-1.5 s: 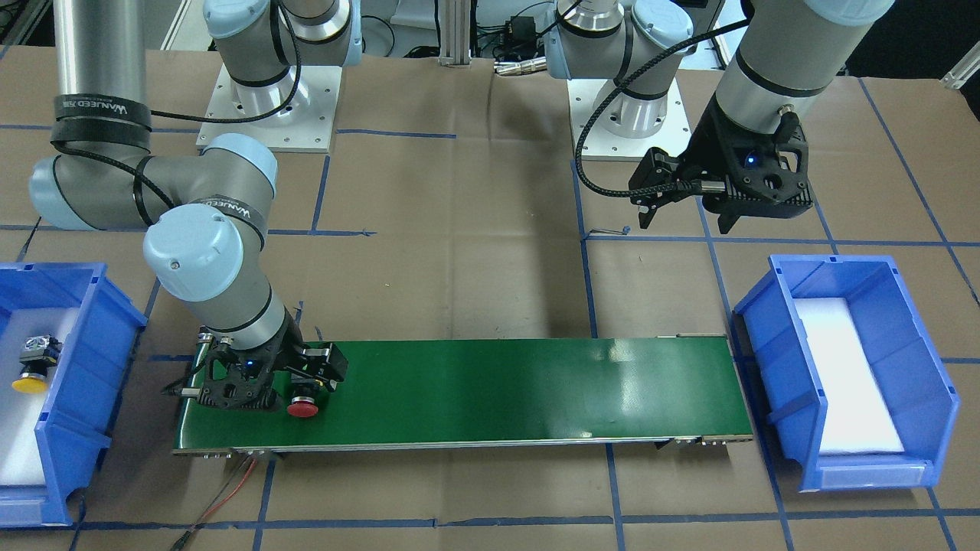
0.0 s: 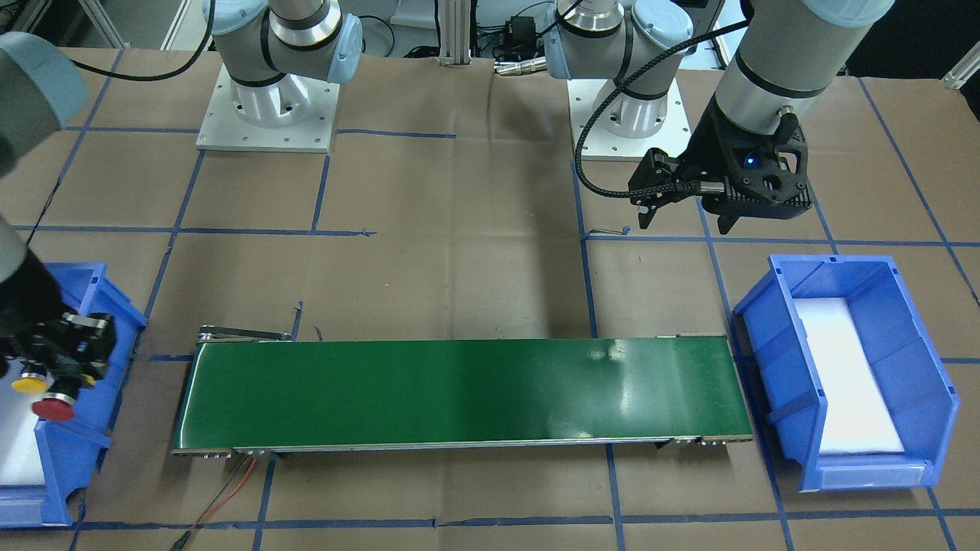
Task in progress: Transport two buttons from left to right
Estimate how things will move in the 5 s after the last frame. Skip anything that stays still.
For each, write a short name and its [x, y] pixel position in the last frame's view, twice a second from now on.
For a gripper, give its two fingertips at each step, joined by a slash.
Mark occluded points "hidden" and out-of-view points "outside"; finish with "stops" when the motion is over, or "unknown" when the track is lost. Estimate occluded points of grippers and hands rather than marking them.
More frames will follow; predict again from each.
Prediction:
red push button: [57, 399] hidden hidden hidden hidden [17, 439] stops
robot's right gripper: [106, 371]/[71, 369] outside [0, 400]/outside [16, 417]/outside [29, 420]/outside [47, 426]/outside [19, 426]/outside outside [98, 272]/[7, 282] [215, 218]/[133, 214] [252, 183]/[175, 178]

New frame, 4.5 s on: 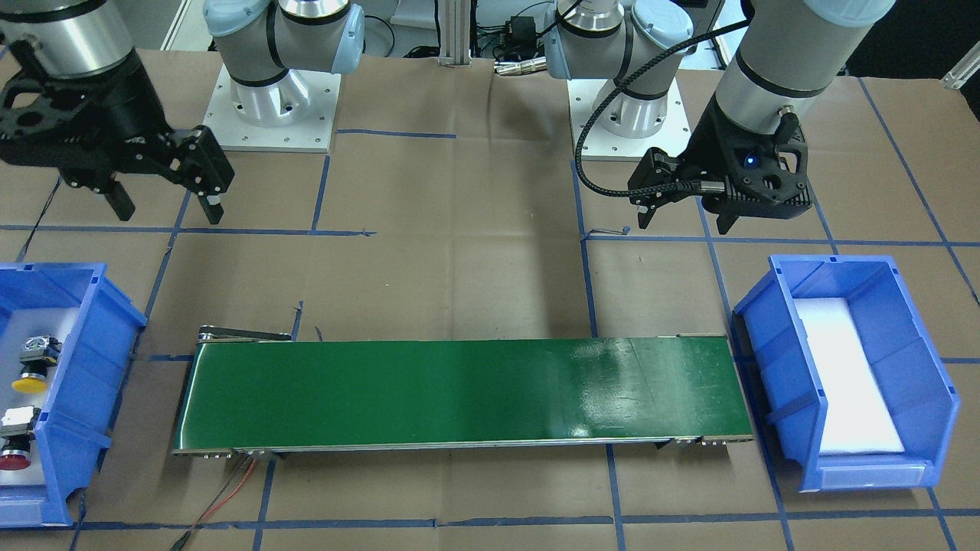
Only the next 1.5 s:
robot's right gripper: [213, 220]/[131, 216] [252, 183]/[174, 178] [254, 190]/[177, 186] [253, 195]/[175, 191]

